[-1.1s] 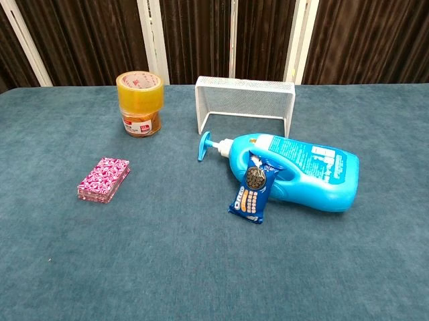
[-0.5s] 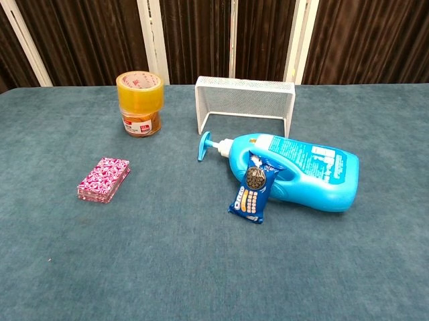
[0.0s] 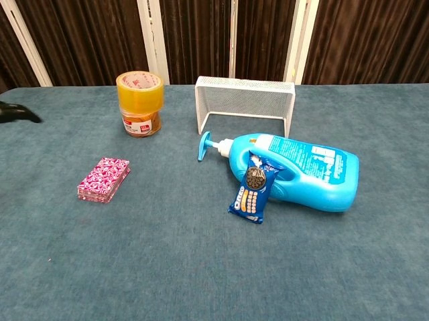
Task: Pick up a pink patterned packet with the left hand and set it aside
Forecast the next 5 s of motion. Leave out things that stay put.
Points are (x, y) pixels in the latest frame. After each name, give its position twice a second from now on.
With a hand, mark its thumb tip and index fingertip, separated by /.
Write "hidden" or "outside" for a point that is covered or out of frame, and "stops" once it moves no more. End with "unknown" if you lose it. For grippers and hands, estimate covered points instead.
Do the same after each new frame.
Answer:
pink patterned card deck: (104, 180) (104, 180) (106, 180) (105, 171) (88, 179) (90, 182) (101, 203) (123, 216) (128, 223) (120, 214) (68, 213)
thin pink patterned card pile: (105, 182) (105, 182) (107, 182) (106, 173) (90, 182) (92, 184) (103, 206) (124, 219) (127, 226) stops
left robot hand: (0, 175)/(40, 121) (66, 198)/(106, 143) (90, 199)/(120, 160) (90, 191)/(119, 149) (73, 201)/(108, 157) (73, 205)/(110, 160) (81, 226)/(126, 181) (101, 239)/(149, 195) (103, 245)/(152, 200) (96, 234)/(142, 190) (42, 236)/(95, 189)

